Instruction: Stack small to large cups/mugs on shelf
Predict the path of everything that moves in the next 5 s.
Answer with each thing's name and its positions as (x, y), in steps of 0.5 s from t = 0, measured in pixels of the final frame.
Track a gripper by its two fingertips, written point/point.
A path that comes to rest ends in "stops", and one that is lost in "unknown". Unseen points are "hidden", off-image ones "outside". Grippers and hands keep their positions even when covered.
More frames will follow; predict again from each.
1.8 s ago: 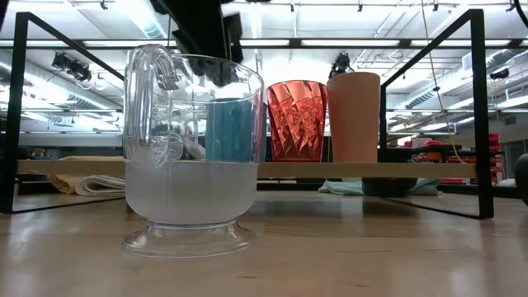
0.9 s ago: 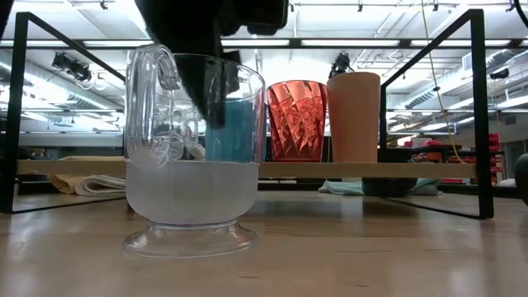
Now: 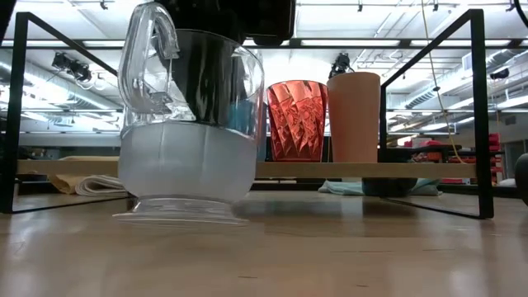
clear footed glass mug: (190, 120) (202, 73) (170, 48) (205, 31) (210, 10) hidden hidden hidden hidden (172, 42) (141, 71)
robot's left gripper: (216, 135)/(216, 134) (225, 90)/(225, 88) (193, 66)/(191, 63) (219, 42)/(218, 39) (213, 12)/(213, 8) outside outside outside outside (172, 56)/(172, 55) (151, 77)/(151, 76)

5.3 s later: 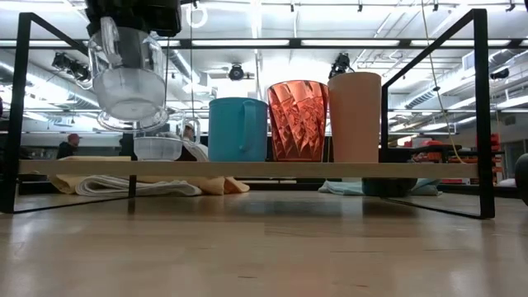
clear footed glass mug: (130, 78) (132, 93) (133, 102) (131, 105) (131, 104) (132, 110) (128, 114) (123, 115) stops
robot's left gripper: (140, 90)/(140, 89) (154, 95)/(153, 94) (150, 109)/(149, 108) (150, 106)/(150, 106) (151, 105)/(151, 105) (151, 124)/(151, 124) (152, 128)/(146, 125) (144, 126)/(132, 119) (159, 68)/(150, 58) outside outside

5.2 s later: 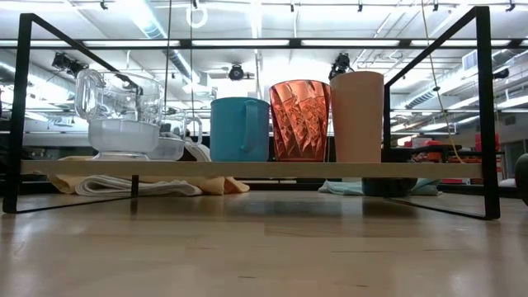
dark navy enamel mug: (389, 172) (389, 172) (389, 172) (389, 172) (389, 172) (389, 172) (389, 172) (387, 172) (381, 162) (366, 98) (357, 59)
robot's right gripper: outside outside outside (388, 39)/(389, 43) (386, 111)/(388, 113) (388, 132)/(394, 135) (388, 149)/(395, 151) (385, 159)/(391, 161) (386, 154)/(386, 154) (383, 107)/(383, 108) (350, 2)/(350, 4)

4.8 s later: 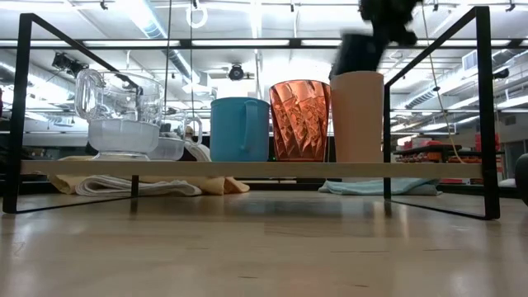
dark navy enamel mug: (357, 59) hidden hidden (232, 27) (233, 57) (230, 84) (227, 92) (231, 100) (227, 105) stops
robot's right gripper: (367, 56)/(367, 57) outside outside (246, 21)/(247, 23) (245, 72)/(246, 73) (236, 91)/(237, 92) (237, 95)/(238, 97) (237, 96)/(238, 97) (240, 110)/(241, 111) (237, 110)/(238, 111) (235, 108)/(237, 112)

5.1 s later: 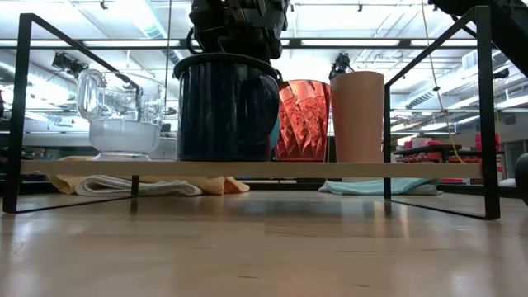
robot's right gripper: (235, 108)/(237, 112) (231, 94)/(234, 99) (232, 64)/(235, 71) (248, 2)/(251, 11) outside outside outside outside outside outside outside

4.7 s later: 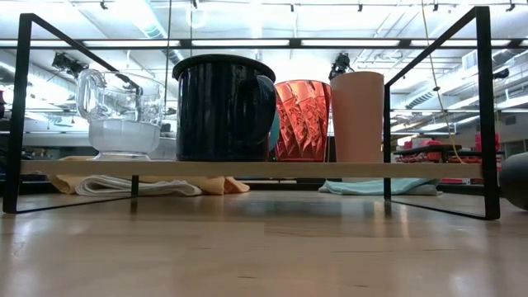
dark gray tumbler: (521, 180) (514, 179) (507, 177) (509, 177) (516, 179) (520, 179) (523, 173) (526, 167) hidden hidden hidden

